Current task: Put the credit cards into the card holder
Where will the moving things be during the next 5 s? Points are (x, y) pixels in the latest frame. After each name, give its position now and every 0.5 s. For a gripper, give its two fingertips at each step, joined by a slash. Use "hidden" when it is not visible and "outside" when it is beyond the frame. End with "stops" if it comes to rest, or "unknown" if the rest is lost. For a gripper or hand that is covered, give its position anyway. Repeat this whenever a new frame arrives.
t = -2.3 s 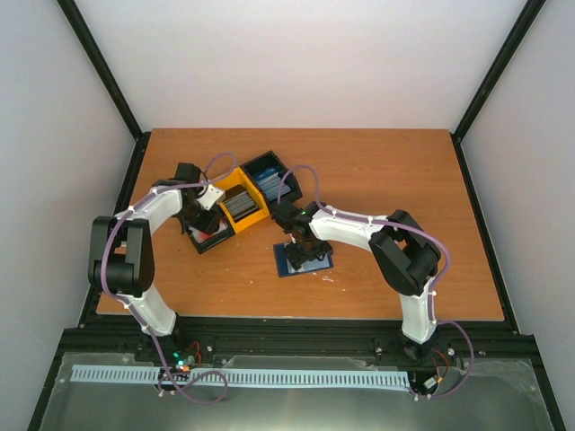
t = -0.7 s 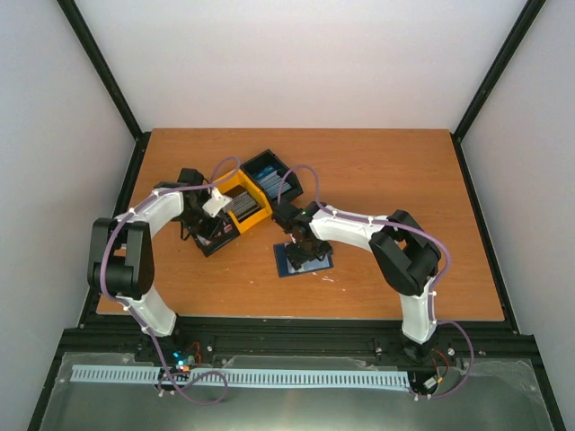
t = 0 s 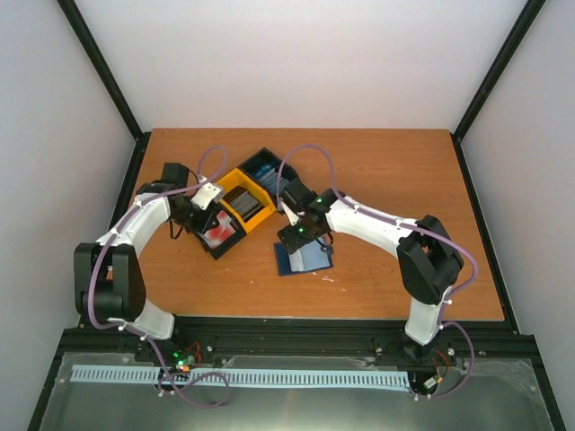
white card with red circles: (217, 226) (209, 218) (202, 209) (200, 204) (207, 198) (211, 196) (211, 196) (212, 198) (211, 204) (213, 206) (217, 201)
robot's left gripper: (216, 224)/(217, 224) (207, 203)/(207, 203) (195, 205)/(196, 205) (196, 203)/(196, 203) (196, 202)/(197, 198) (197, 201)/(198, 197) (198, 200)/(198, 199) (199, 201)/(200, 200) (203, 204)/(203, 202) (207, 206)/(208, 203) (209, 204)/(209, 204)
robot's right gripper: (285, 246)/(307, 233) (241, 205)/(261, 201) (209, 201)/(225, 206) (201, 202)/(206, 206) (210, 198)/(210, 198) (213, 194)/(213, 194) (213, 195)/(213, 195) (213, 195)/(213, 196) (215, 198)/(215, 199) (211, 207)/(211, 207) (220, 196)/(220, 196)

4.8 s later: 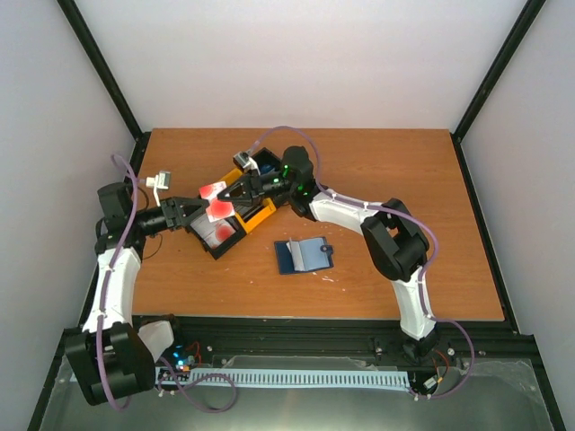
robot's right gripper: (219, 199)/(219, 199) (221, 197)/(221, 197) (222, 197)/(222, 198) (222, 197)/(222, 197) (222, 198)/(222, 198) (223, 198)/(223, 198) (223, 199)/(223, 199) (222, 199)/(222, 199) (221, 199)/(221, 199) (219, 197)/(220, 198) (233, 204)/(239, 208)

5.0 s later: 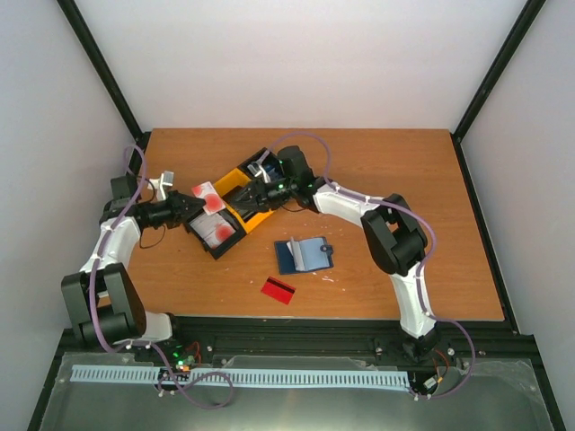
white card with red circles: (208, 198) (208, 210) (212, 204) (216, 195) (219, 186) (221, 180) (222, 186) (225, 182) (226, 178) (223, 179) (221, 183)
robot's left gripper: (203, 203)/(204, 202) (205, 216)/(206, 215) (215, 206)/(215, 206) (216, 200)/(216, 200) (215, 197)/(215, 197) (215, 197)/(215, 198) (215, 194)/(215, 192) (209, 191)/(213, 188) (211, 191)/(213, 189) (213, 194)/(214, 191) (213, 199)/(216, 192)
robot's right gripper: (231, 203)/(236, 207) (250, 218)/(262, 220) (234, 203)/(247, 205) (225, 184)/(230, 186) (223, 178)/(224, 178) (227, 170)/(227, 170) (227, 175)/(227, 175) (229, 174)/(229, 174) (230, 169)/(230, 169) (228, 171)/(228, 171) (224, 174)/(224, 174)

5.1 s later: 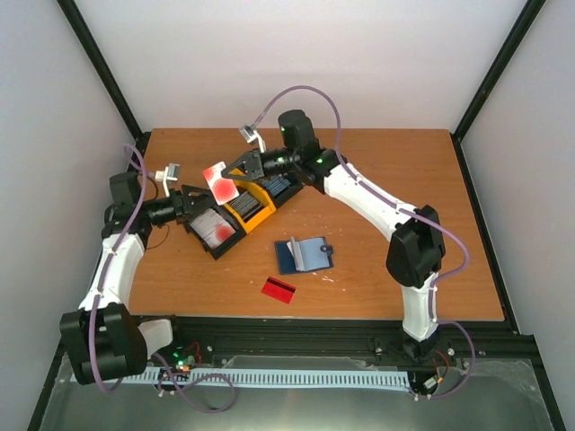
white card with red circles: (221, 183) (219, 190) (218, 193) (220, 198) (226, 199) (242, 199) (255, 200) (259, 207) (285, 218) (313, 228) (319, 243)
white card with red circles: hidden hidden hidden (217, 196) (216, 197) (215, 209) (214, 221) (218, 229) (218, 230) (218, 230) hidden
robot's left gripper: (214, 200)/(216, 194) (214, 199)/(215, 195) (216, 198)/(216, 197) (214, 197)/(214, 197) (211, 196)/(211, 195) (200, 197)/(200, 197) (211, 225)/(211, 225) (212, 223)/(215, 222) (201, 211)/(212, 207) (266, 214)/(282, 215) (301, 253)/(306, 253)
robot's right gripper: (222, 176)/(223, 176) (219, 181)/(219, 181) (221, 186)/(221, 187) (219, 195)/(220, 198) (222, 197)/(223, 198) (237, 204)/(238, 204) (251, 194)/(252, 194) (255, 200)/(255, 200) (261, 197)/(261, 197) (309, 219)/(310, 219) (319, 243)/(320, 243)

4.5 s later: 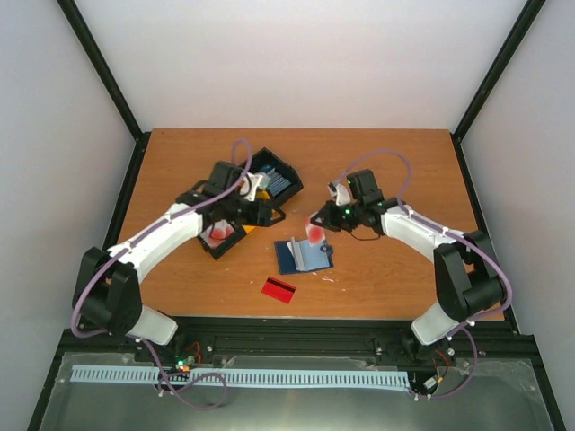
white card with red circles: (314, 229) (319, 244) (317, 251) (309, 252) stops
robot's left gripper: (269, 216)/(285, 217) (301, 253)/(305, 253) (286, 267)/(289, 267) (282, 268)/(285, 268) (282, 270)/(284, 270) (282, 271)/(284, 271) (282, 271)/(283, 271) (282, 271)/(283, 271) (282, 271)/(283, 271) (281, 268)/(284, 268) (276, 261)/(284, 260)
robot's right gripper: (311, 221)/(312, 221) (319, 243)/(320, 243) (313, 241)/(314, 241) (303, 241)/(303, 241) (305, 247)/(305, 247) (300, 246)/(300, 247) (304, 244)/(305, 245) (306, 244)/(306, 244) (299, 244)/(299, 245) (304, 242)/(304, 242) (304, 243)/(304, 243)

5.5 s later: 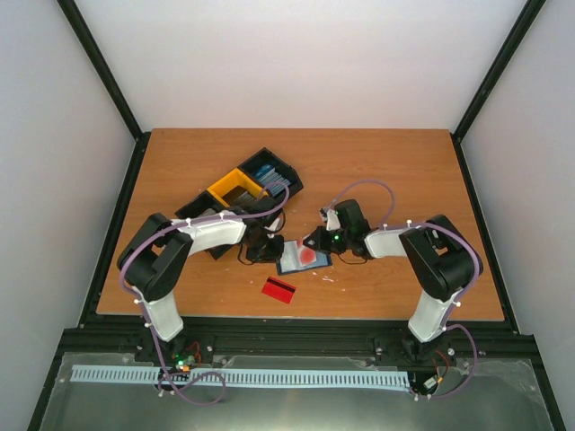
white card with red circles: (306, 251) (309, 252) (309, 252) (311, 251) (312, 252) (309, 252) (305, 251) (302, 251) (303, 252) (315, 235) (319, 225)
robot's left gripper: (278, 262)/(279, 262) (280, 261)/(280, 261) (281, 261)/(281, 261) (281, 261)/(281, 261) (281, 261)/(281, 261) (281, 261)/(282, 261) (281, 261)/(282, 261) (282, 261)/(282, 261) (282, 261)/(282, 261) (276, 253)/(288, 253) (278, 222)/(299, 220)
robot's right gripper: (305, 243)/(305, 243) (308, 243)/(309, 243) (307, 243)/(307, 244) (304, 244)/(305, 244) (311, 243)/(312, 244) (307, 244)/(308, 244) (302, 244)/(303, 244) (298, 242)/(298, 242) (292, 249)/(292, 249) (318, 220)/(318, 220) (312, 213)/(313, 213)

